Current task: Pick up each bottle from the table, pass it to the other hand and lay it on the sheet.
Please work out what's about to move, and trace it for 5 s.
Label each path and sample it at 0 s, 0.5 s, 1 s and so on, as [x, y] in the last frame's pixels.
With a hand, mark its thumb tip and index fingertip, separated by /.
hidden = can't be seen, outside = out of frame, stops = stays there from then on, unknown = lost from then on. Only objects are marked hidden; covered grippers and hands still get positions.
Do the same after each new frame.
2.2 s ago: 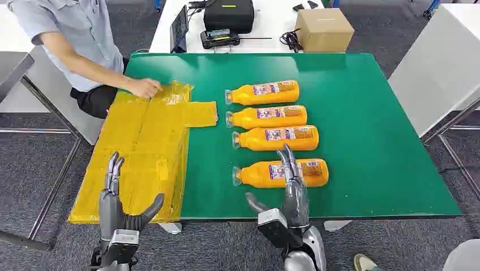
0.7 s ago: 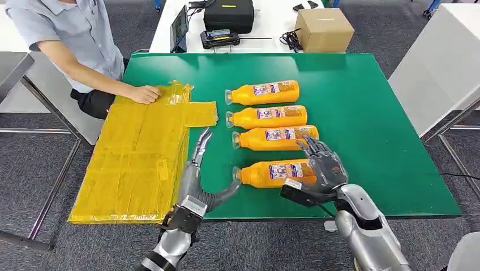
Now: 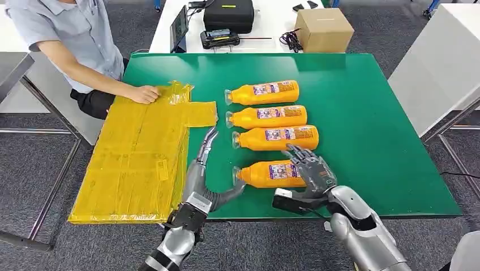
orange detergent bottle: [282, 174] [282, 174] [282, 174] [282, 174] [291, 178] [292, 180] [290, 180] [284, 170] [277, 160] [272, 150] [264, 143]
left robot hand: [244, 183]/[217, 130] [246, 186]/[220, 134] [250, 188]/[227, 136] [254, 191]/[234, 138] [259, 194]/[239, 140] [262, 195]/[243, 140] [261, 193]/[242, 139] [243, 185]/[220, 137] [226, 177]/[198, 135] [210, 174]/[185, 138] [208, 190]/[203, 159]
right robot hand: [283, 191]/[283, 151] [283, 188]/[293, 149] [286, 187]/[296, 150] [289, 186]/[299, 151] [307, 191]/[316, 160] [312, 193]/[318, 164] [312, 194]/[316, 164] [306, 190]/[312, 159] [300, 185]/[307, 153] [293, 181]/[302, 146] [282, 176]/[294, 136]

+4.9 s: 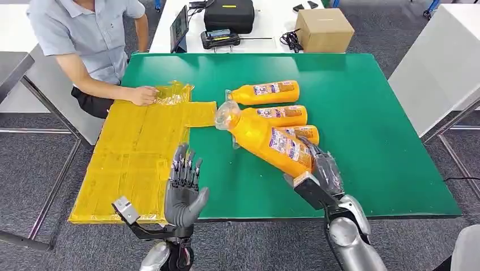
orange detergent bottle: [269, 142] [248, 147] [230, 156] [219, 161] [215, 163] [211, 164] [212, 159] [213, 154] [206, 156] [197, 158] [182, 165]
left robot hand: [206, 189]/[201, 159] [215, 193]/[209, 162] [220, 189]/[207, 160] [222, 187]/[206, 158] [221, 186]/[204, 154] [221, 184]/[202, 151] [224, 178]/[199, 147] [227, 173]/[196, 143] [219, 171]/[199, 141] [208, 169]/[203, 140] [194, 177]/[196, 146]
right robot hand: [285, 176]/[299, 136] [269, 178]/[276, 135] [259, 185]/[260, 142] [249, 191]/[247, 147] [239, 195]/[236, 151] [232, 199]/[228, 154] [231, 202]/[229, 153] [230, 206]/[231, 153] [241, 198]/[251, 146] [256, 186]/[275, 137] [262, 185]/[285, 135]

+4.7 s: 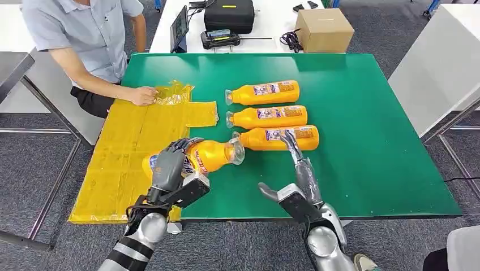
orange detergent bottle: [192, 159] [175, 169] [174, 173] [168, 167] [164, 165] [164, 165] [168, 161] stops
orange detergent bottle: [277, 138] [277, 138] [277, 138] [277, 138] [277, 138] [277, 138] [277, 138] [277, 138] [277, 138] [279, 142] [286, 160]
left robot hand: [204, 169]/[203, 138] [187, 182]/[191, 151] [187, 188]/[192, 159] [182, 183]/[184, 152] [185, 180]/[185, 144] [185, 180]/[185, 143] [197, 178]/[196, 147] [207, 185]/[196, 150] [218, 191]/[196, 152] [226, 199]/[197, 155] [224, 208]/[196, 163]
right robot hand: [259, 184]/[281, 135] [264, 185]/[287, 135] [261, 182]/[286, 133] [257, 180]/[280, 133] [255, 180]/[276, 133] [255, 180]/[277, 133] [255, 180]/[276, 133] [264, 179]/[292, 133] [273, 177]/[308, 134] [284, 175]/[322, 135] [299, 172]/[327, 135]
seated person's hand, left in image: [155, 90]/[158, 93] [156, 90]/[159, 93] [156, 90]/[159, 93] [156, 91]/[159, 94] [155, 91]/[158, 94] [157, 91]/[160, 94] [156, 91]/[159, 94] [175, 99]/[180, 104] [195, 108]/[201, 114] [218, 122]/[225, 131] [253, 153]/[255, 167]
bystander's hand: outside [471, 106]/[460, 102] [459, 101]/[446, 97] [441, 109]/[427, 108] [429, 114]/[415, 114] [479, 79]/[474, 73] outside outside outside outside outside

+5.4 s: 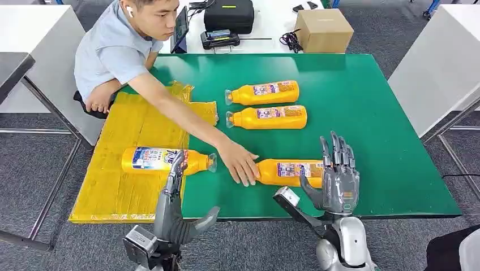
orange detergent bottle: [168, 161] [157, 147] [150, 109] [149, 91] stops
orange detergent bottle: [289, 172] [289, 171] [289, 171] [289, 171] [296, 171] [302, 171] [292, 170] [267, 163] [227, 157] [210, 162] [209, 163]
left robot hand: [217, 208]/[185, 162] [224, 209]/[195, 159] [231, 212]/[207, 160] [235, 214]/[213, 162] [236, 215]/[216, 163] [235, 214]/[214, 163] [227, 203]/[200, 164] [221, 197]/[198, 173] [217, 192]/[205, 177] [215, 186]/[201, 166] [215, 185]/[201, 165]
right robot hand: [302, 169]/[323, 137] [291, 186]/[304, 147] [285, 187]/[296, 153] [283, 187]/[291, 153] [291, 186]/[298, 154] [301, 186]/[308, 158] [296, 189]/[301, 160] [274, 187]/[278, 155] [237, 184]/[240, 148] [222, 189]/[224, 153] [219, 192]/[222, 155]
seated person's hand, left in image: [258, 156]/[259, 177] [195, 138]/[191, 154] [158, 97]/[158, 105] [137, 43]/[142, 49] [130, 45]/[131, 53] [135, 75]/[132, 81] stops
seated person's hand, right in image: [88, 103]/[88, 112] [94, 99]/[95, 107] [99, 97]/[100, 107] [96, 97]/[98, 107] stops

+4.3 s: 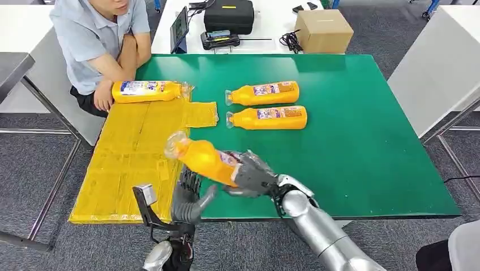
orange detergent bottle: [211, 162] [209, 163] [208, 163] [206, 164] [203, 164] [200, 165] [197, 164] [195, 162] [180, 160] [161, 157] [129, 160]
left robot hand: [215, 186]/[201, 166] [215, 185]/[201, 165] [215, 184]/[201, 165] [215, 183]/[200, 164] [213, 180]/[198, 162] [211, 178]/[195, 160] [209, 175]/[189, 158] [205, 173]/[182, 155] [194, 173]/[174, 148] [181, 172]/[167, 139] [152, 177]/[152, 145]
right robot hand: [223, 189]/[225, 152] [221, 191]/[223, 154] [218, 193]/[221, 157] [215, 194]/[219, 159] [213, 194]/[216, 158] [211, 193]/[212, 157] [211, 197]/[210, 156] [210, 204]/[209, 156] [224, 200]/[227, 152] [242, 194]/[249, 147] [242, 195]/[254, 147]

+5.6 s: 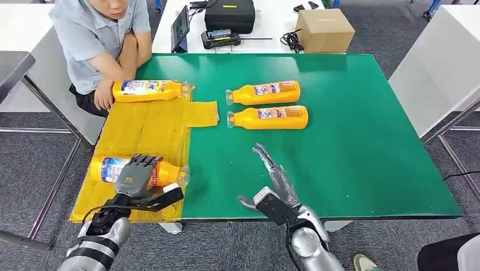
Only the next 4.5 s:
orange detergent bottle: [138, 171] [149, 172] [154, 174] [155, 177] [155, 178] [155, 169] [155, 171] [153, 167] [148, 147] [143, 127]
orange detergent bottle: [268, 118] [268, 118] [268, 118] [268, 118] [268, 118] [270, 122] [280, 146] [286, 167] [285, 169] [285, 171]
left robot hand: [156, 187]/[162, 157] [171, 184]/[175, 153] [179, 179]/[180, 144] [182, 171]/[180, 131] [203, 178]/[189, 138] [207, 176]/[167, 137] [207, 183]/[170, 146] [210, 196]/[170, 157] [218, 200]/[184, 161] [227, 205]/[198, 165]
right robot hand: [239, 198]/[253, 148] [237, 195]/[252, 146] [237, 193]/[252, 144] [238, 191]/[253, 142] [243, 187]/[262, 143] [266, 165]/[305, 141] [285, 172]/[327, 144] [289, 187]/[319, 147] [283, 189]/[304, 151] [277, 191]/[289, 154]
seated person's hand, left in image: [133, 74]/[130, 80] [133, 74]/[130, 80] [133, 74]/[130, 80] [133, 74]/[130, 80] [143, 40]/[148, 49] [201, 94]/[207, 103] [252, 145]/[246, 156] [249, 162]/[243, 174] [210, 141]/[203, 153] [171, 120]/[164, 132]

